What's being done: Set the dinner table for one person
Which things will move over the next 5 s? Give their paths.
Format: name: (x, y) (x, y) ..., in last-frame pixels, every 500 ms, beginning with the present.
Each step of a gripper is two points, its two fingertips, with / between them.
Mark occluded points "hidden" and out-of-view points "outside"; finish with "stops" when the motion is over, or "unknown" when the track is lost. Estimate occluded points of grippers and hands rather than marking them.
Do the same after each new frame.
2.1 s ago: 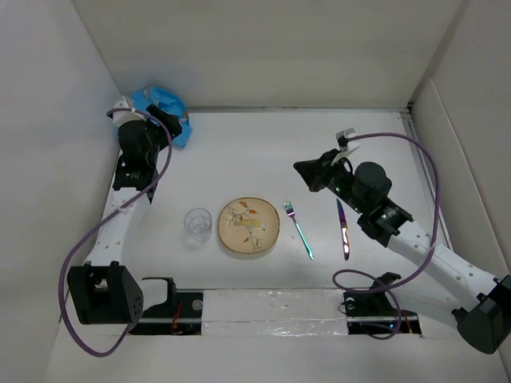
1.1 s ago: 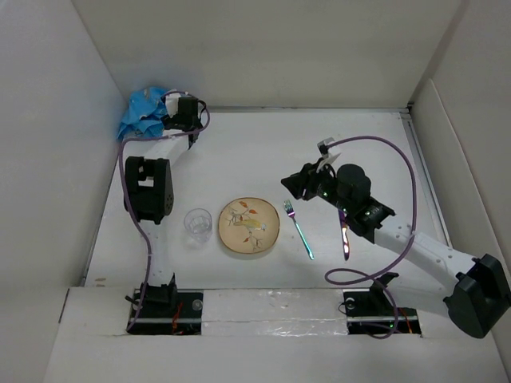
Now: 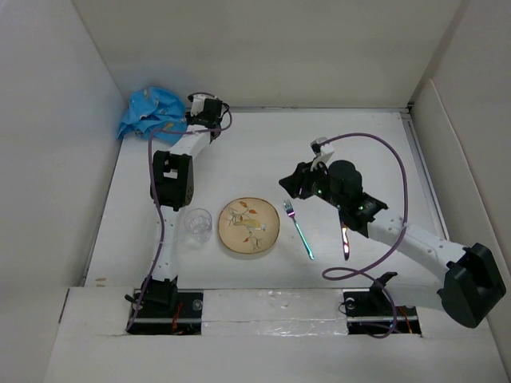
blue patterned placemat: (154, 117) (154, 117) (154, 117) (171, 113) (240, 101) (262, 140) (252, 157) (242, 161) (245, 164) (246, 163) (238, 155)
robot's left gripper: (187, 135)/(189, 135) (178, 137)/(191, 136) (183, 129)/(191, 128) (185, 127)/(187, 127) (238, 59)/(240, 58) (179, 32)/(182, 31) (200, 89)/(202, 88) (199, 79)/(201, 79) (202, 89)/(204, 88) (202, 93)/(204, 92) (191, 77)/(193, 76)
robot's right gripper: (278, 181)/(285, 178) (279, 180)/(287, 177) (276, 181)/(283, 178) (276, 182)/(283, 179) (282, 179)/(282, 179) (290, 162)/(307, 159) (293, 161)/(310, 161) (303, 169)/(318, 171) (303, 165)/(319, 166) (311, 168)/(311, 168) (318, 165)/(327, 166)

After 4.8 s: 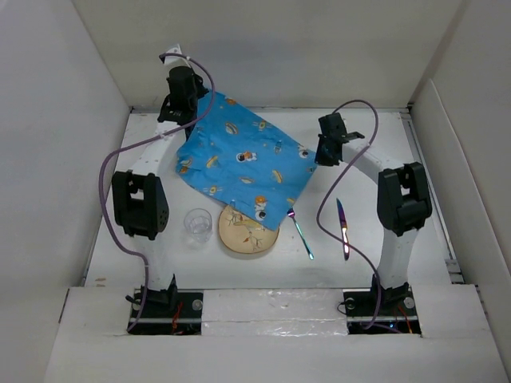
blue patterned placemat: (243, 158) (230, 150) (228, 155) (228, 156) (228, 156) (228, 156) (237, 157) (246, 158) (248, 158) (254, 158) (267, 154)
robot's left gripper: (195, 79)/(197, 78) (188, 66)/(190, 65) (168, 89)/(170, 87) (149, 109)/(166, 97) (194, 115)/(205, 113) (211, 144)/(226, 147) (232, 154)/(241, 159) (237, 149)/(244, 152) (240, 150)/(248, 154) (245, 151)/(247, 152) (227, 133)/(229, 133)
robot's right gripper: (321, 164)/(321, 164) (300, 167)/(314, 170) (277, 164)/(290, 165) (288, 165)/(288, 165) (276, 173)/(284, 171) (279, 171)/(279, 171) (292, 167)/(292, 167) (297, 166)/(297, 166) (299, 166)/(299, 166) (304, 164)/(304, 164) (320, 145)/(320, 145)

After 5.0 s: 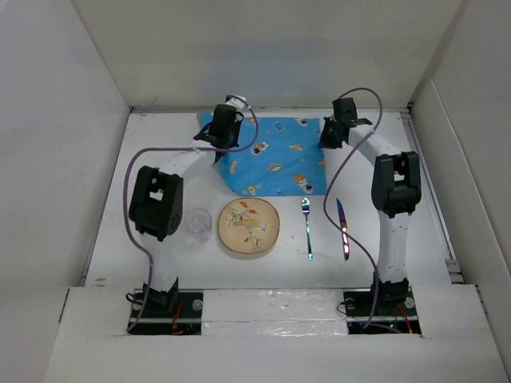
blue patterned placemat: (267, 154) (270, 155) (268, 154) (267, 156) (267, 156) (267, 156) (267, 156) (262, 161) (261, 168) stops
robot's left gripper: (230, 135)/(232, 136) (199, 164)/(201, 163) (176, 179)/(180, 176) (181, 189)/(197, 176) (177, 198)/(190, 186) (181, 187)/(191, 178) (187, 185)/(188, 183) (183, 200)/(184, 198) (180, 203)/(182, 201) (172, 202)/(180, 193) (176, 163)/(186, 157)
robot's right gripper: (319, 146)/(319, 146) (328, 155)/(328, 155) (338, 147)/(339, 148) (335, 158)/(335, 158) (292, 186)/(299, 186) (276, 192)/(285, 190) (278, 193)/(287, 191) (278, 200)/(287, 198) (277, 209)/(286, 207) (304, 206)/(305, 206) (270, 236)/(284, 234)

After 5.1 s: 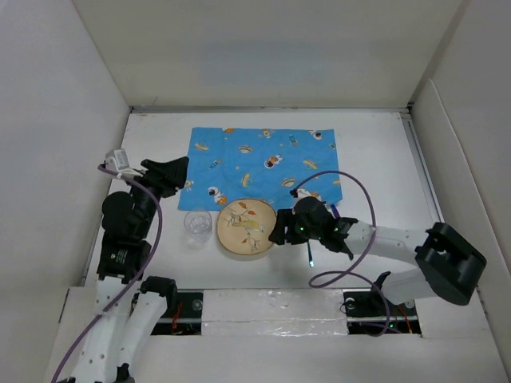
beige painted plate: (247, 227) (243, 225) (258, 212) (258, 164) (261, 167) stops
clear cup: (198, 225) (198, 225) (196, 226) (196, 226) (196, 226) (196, 226) (196, 226) (198, 223) (248, 181) (312, 130) (317, 134)
robot's left gripper: (175, 162)/(186, 157) (179, 177)/(194, 175) (174, 179)/(190, 177) (172, 179)/(188, 177) (172, 179)/(188, 177) (173, 179)/(188, 177) (166, 180)/(172, 178) (163, 180)/(172, 178) stops
robot's right gripper: (269, 238)/(282, 236) (269, 229)/(269, 229) (283, 213)/(283, 213) (283, 160)/(283, 160) (282, 172)/(282, 172) (293, 160)/(294, 160) (213, 220)/(223, 212) (204, 215)/(213, 209) (238, 173)/(238, 173) (328, 133)/(328, 133) (332, 132)/(332, 132)

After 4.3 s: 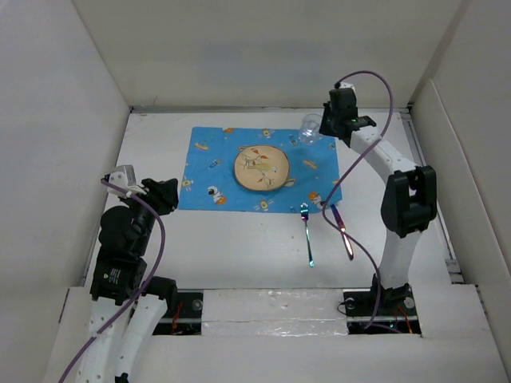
clear cup: (311, 128) (315, 132) (319, 136) (324, 141) stops
iridescent knife: (343, 231) (343, 231) (343, 231) (343, 231) (343, 231) (343, 231) (343, 231) (343, 231) (332, 235) (328, 235) (327, 235)
robot's left gripper: (164, 181)/(175, 178) (165, 181)/(176, 179) (165, 181)/(176, 179) (165, 181)/(176, 179) (171, 182)/(182, 181) (172, 185)/(183, 187) (172, 187)/(183, 189) stops
robot's right gripper: (320, 128)/(320, 128) (330, 130)/(330, 130) (333, 134)/(334, 134) (340, 146)/(340, 147) (344, 206)/(349, 208) (325, 235)/(340, 239) (333, 220)/(348, 224) (335, 235)/(350, 238) (327, 245)/(333, 246) (326, 243)/(328, 244) (326, 242)/(328, 242)

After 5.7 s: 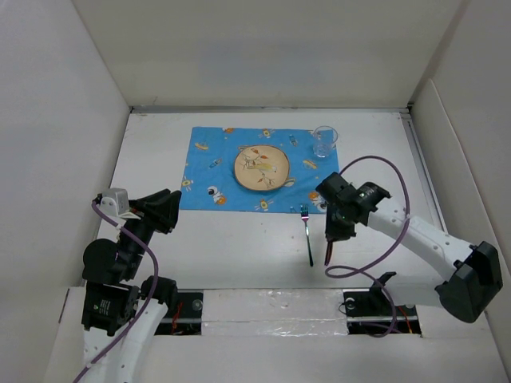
iridescent fork: (307, 234) (307, 234) (307, 234) (307, 234) (307, 234) (307, 234) (307, 234) (307, 239) (232, 181) (219, 176) (214, 175)
iridescent knife: (331, 232) (306, 188) (301, 166) (302, 169) stops
robot's right gripper: (329, 239)/(332, 239) (305, 196)/(307, 196) (300, 174)/(302, 174) (304, 176)/(306, 176) (302, 171)/(308, 171) (307, 222)/(309, 222) (301, 239)/(311, 238) (305, 239)/(305, 239) (234, 180)/(234, 180) (218, 178)/(218, 178) (215, 176)/(215, 176)

